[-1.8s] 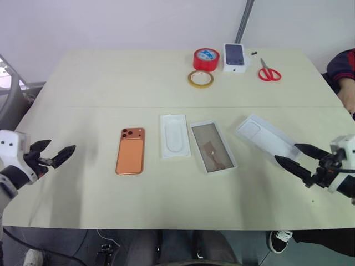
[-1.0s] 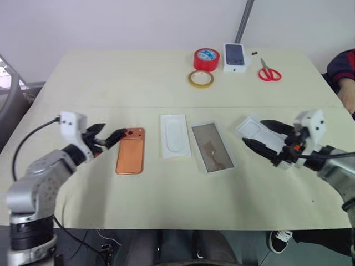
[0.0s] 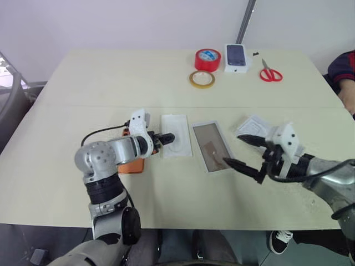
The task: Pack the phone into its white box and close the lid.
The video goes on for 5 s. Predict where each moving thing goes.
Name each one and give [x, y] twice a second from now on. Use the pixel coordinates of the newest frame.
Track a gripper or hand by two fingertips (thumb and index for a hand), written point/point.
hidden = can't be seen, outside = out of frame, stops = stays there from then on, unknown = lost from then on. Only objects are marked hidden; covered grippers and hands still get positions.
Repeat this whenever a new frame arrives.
white insert tray: [175, 136] [178, 134] [165, 124] [156, 114] [164, 115] [182, 134] [185, 142] stops
white box base with brown interior: [214, 147] [214, 147] [211, 149] [200, 148] [186, 145] stops
left gripper: [169, 141]/[175, 136] [168, 140]/[171, 140] [155, 131]/[157, 129] [146, 121]/[148, 118] [153, 122]/[155, 120] [170, 140]/[172, 138] [170, 136]/[172, 133] [138, 135]/[148, 140] [129, 145]/[141, 156] [135, 152]/[146, 165] [123, 149]/[137, 158]
right gripper: [222, 158]/[237, 137] [215, 183]/[225, 157] [213, 180]/[218, 167] [202, 176]/[202, 169] [195, 165]/[196, 153] [212, 151]/[214, 140] [208, 140]/[209, 137] [191, 143]/[191, 141] [178, 141]/[179, 140] [180, 140]/[181, 139] [174, 138]/[174, 137]
human hand: [354, 111]/[351, 115] [354, 111]/[351, 115] [354, 111]/[350, 114] [354, 111]/[350, 114] [354, 111]/[351, 115] [353, 111]/[350, 114] [352, 109]/[349, 114] [352, 108]/[349, 113] [353, 109]/[350, 115] [352, 106]/[349, 113] [344, 99]/[341, 103]

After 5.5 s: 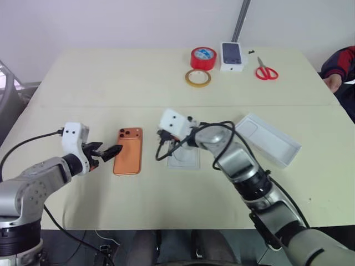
orange phone: [130, 151] [130, 151] [136, 149] [139, 147] [141, 146] [155, 135] [176, 135] [184, 141] [185, 144] [185, 144] [195, 148]
white insert tray: [185, 144] [185, 144] [185, 144] [185, 144] [185, 144] [185, 144] [185, 144] [185, 144] [185, 144] [185, 144] [195, 148]
white box base with brown interior: [186, 145] [186, 145] [186, 145] [186, 145] [186, 145] [186, 145] [186, 145] [186, 145] [186, 145] [186, 145] [195, 149]
left gripper: [103, 143]/[123, 146] [117, 153]/[133, 149] [129, 155]/[145, 149] [134, 153]/[146, 148] [136, 149]/[142, 145] [150, 138]/[153, 135] [171, 137]/[174, 134] [178, 138]/[180, 135] [175, 134]/[178, 131] [163, 137]/[164, 135] [176, 149]/[177, 148]
right gripper: [158, 134]/[158, 131] [143, 156]/[143, 147] [146, 159]/[147, 149] [148, 158]/[150, 148] [151, 155]/[153, 146] [182, 144]/[184, 139] [217, 137]/[218, 136] [226, 136]/[227, 134] [225, 134]/[226, 133] [212, 141]/[213, 139] [211, 148]/[212, 147]
human hand: [334, 90]/[328, 90] [326, 79]/[329, 89] [324, 78]/[330, 91] [327, 83]/[335, 95] [327, 84]/[335, 96] [329, 86]/[336, 96] [331, 88]/[336, 96] [331, 89]/[337, 98] [332, 90]/[339, 100] [334, 91]/[345, 104] [338, 93]/[351, 108]

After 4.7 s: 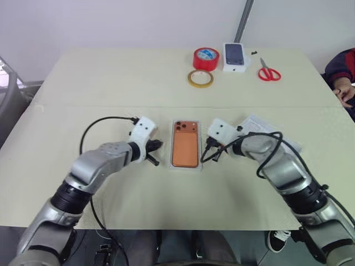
orange phone: [185, 144] [201, 151] [234, 169] [240, 173] [238, 171] [237, 167] stops
white insert tray: [185, 144] [201, 151] [234, 169] [240, 173] [238, 171] [237, 167] stops
white box base with brown interior: [186, 145] [202, 152] [234, 170] [241, 174] [238, 172] [237, 168] stops
white box lid with orange phone picture: [270, 141] [270, 141] [270, 141] [270, 141] [270, 141] [270, 141] [270, 141] [272, 145] [241, 116] [197, 156] [215, 161]
left gripper: [162, 144]/[163, 143] [185, 152]/[186, 151] [215, 169]/[216, 167] [219, 171]/[221, 169] [216, 162]/[217, 161] [216, 156]/[217, 155] [196, 151]/[197, 149] [190, 169]/[191, 167] [174, 146]/[175, 144] [173, 140]/[175, 139] [207, 153]/[208, 152]
right gripper: [206, 143]/[207, 141] [215, 152]/[215, 150] [247, 169]/[247, 167] [253, 169]/[253, 168] [250, 163]/[250, 162] [250, 161]/[250, 159] [258, 156]/[265, 149] [257, 149]/[261, 145] [230, 116]/[233, 114] [190, 148]/[194, 150] [227, 143]/[229, 142]
human hand: [335, 91]/[348, 106] [341, 95]/[352, 110] [339, 94]/[351, 109] [340, 96]/[350, 108] [341, 98]/[347, 107] [342, 100]/[348, 109] [339, 95]/[344, 103] [337, 90]/[341, 98] [331, 87]/[335, 92] [330, 86]/[336, 95] [333, 88]/[339, 96]

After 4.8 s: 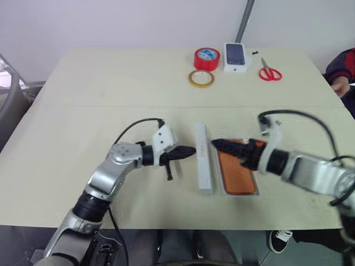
white box base with brown interior: [237, 168] [237, 168] [237, 168] [237, 168] [237, 168] [240, 168] [242, 168] [242, 168] [244, 168] stops
white box lid with orange phone picture: [204, 158] [232, 165] [233, 165] [232, 165] [232, 166] [237, 166] [240, 166] [241, 166] [242, 166] stops
left gripper: [195, 151]/[196, 150] [224, 157]/[225, 156] [194, 162]/[196, 161] [207, 165]/[209, 164] [208, 168]/[210, 167] [212, 169]/[213, 168] [221, 168]/[223, 167] [216, 167]/[217, 166] [217, 167]/[218, 166] [221, 166]/[223, 165] [222, 165]/[223, 164]
right gripper: [211, 142]/[213, 141] [250, 146]/[252, 145] [248, 157]/[250, 155] [248, 161]/[249, 159] [250, 163]/[251, 161] [253, 164]/[254, 162] [255, 164]/[256, 162] stops

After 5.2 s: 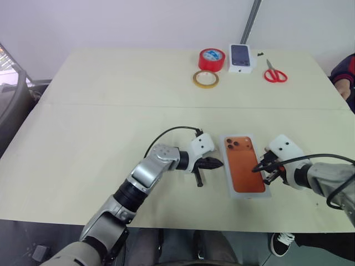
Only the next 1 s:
left gripper: [222, 165]/[224, 163] [225, 163]/[226, 162] [227, 142]/[228, 141]
right gripper: [258, 165]/[259, 163] [259, 169]/[260, 167] [261, 174]/[262, 172]

